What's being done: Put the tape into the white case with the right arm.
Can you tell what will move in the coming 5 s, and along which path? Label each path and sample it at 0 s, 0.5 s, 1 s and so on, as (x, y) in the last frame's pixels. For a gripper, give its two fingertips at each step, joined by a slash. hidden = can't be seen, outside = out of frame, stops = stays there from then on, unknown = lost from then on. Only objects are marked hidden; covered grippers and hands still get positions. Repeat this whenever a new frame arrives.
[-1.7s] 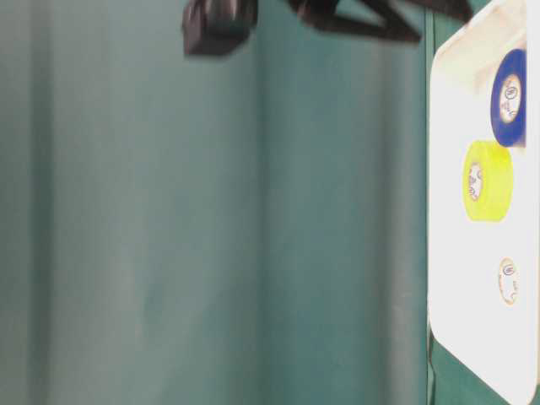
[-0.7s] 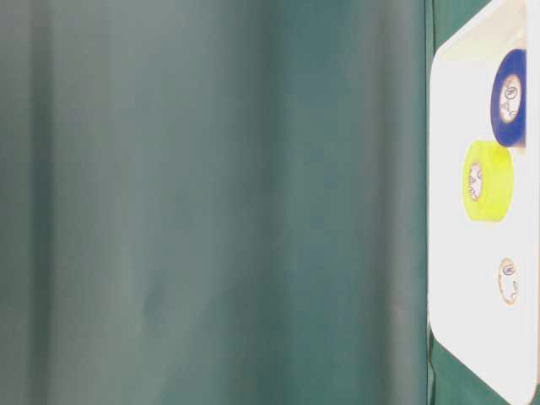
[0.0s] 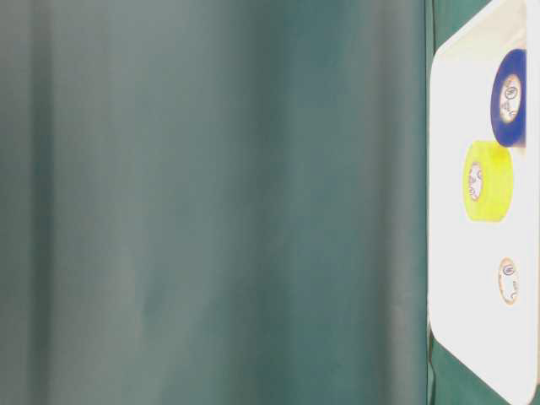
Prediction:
robot's right gripper: outside outside outside outside/(533, 108) outside outside outside outside outside outside outside

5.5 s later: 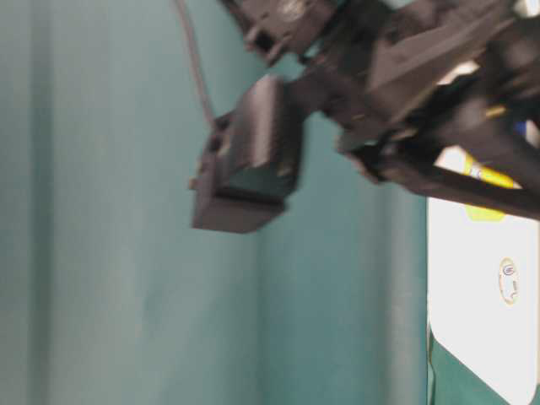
teal tape roll: hidden (488, 171) (480, 173) (484, 179) (521, 193) stops
robot's right gripper: outside (466, 173)/(460, 171) (447, 178)/(442, 177) (457, 176)/(452, 175) (476, 177)/(441, 170) (476, 124)/(439, 123) outside outside outside outside outside

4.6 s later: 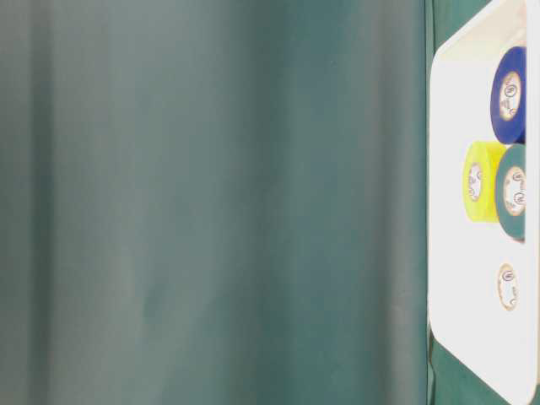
robot's right gripper: outside outside outside/(534, 167) outside outside outside outside outside outside outside outside

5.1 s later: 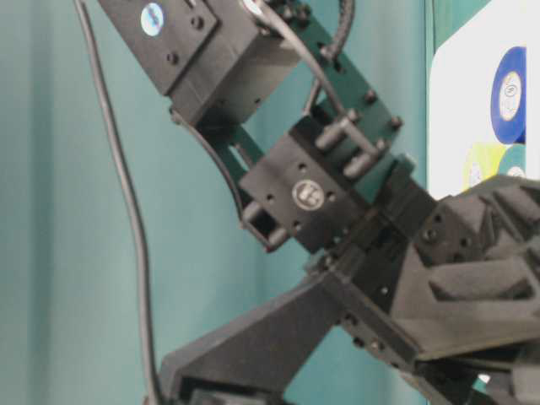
black tape roll: hidden hidden hidden (432, 262) (435, 196) (440, 114) (454, 111) (484, 103) stops
robot's right gripper: outside outside (463, 320)/(457, 315) (444, 285)/(439, 281) (439, 188)/(434, 185) (454, 114)/(449, 112) (462, 120)/(437, 109) (478, 59)/(447, 53) outside outside outside

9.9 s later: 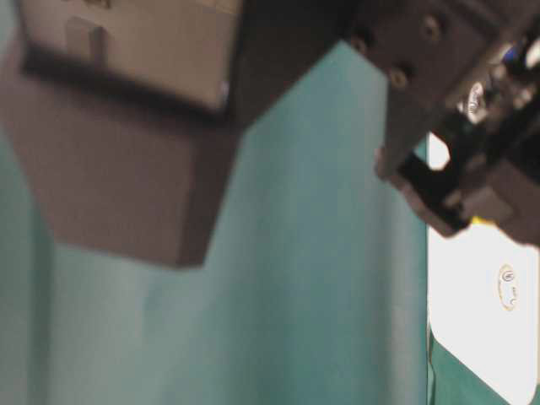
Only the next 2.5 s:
red tape roll: hidden hidden (455, 300) (438, 283) (423, 266) (425, 263)
robot's right gripper: outside outside (471, 321)/(463, 318) (412, 276)/(407, 274) (406, 264)/(401, 261) (420, 272)/(388, 254)

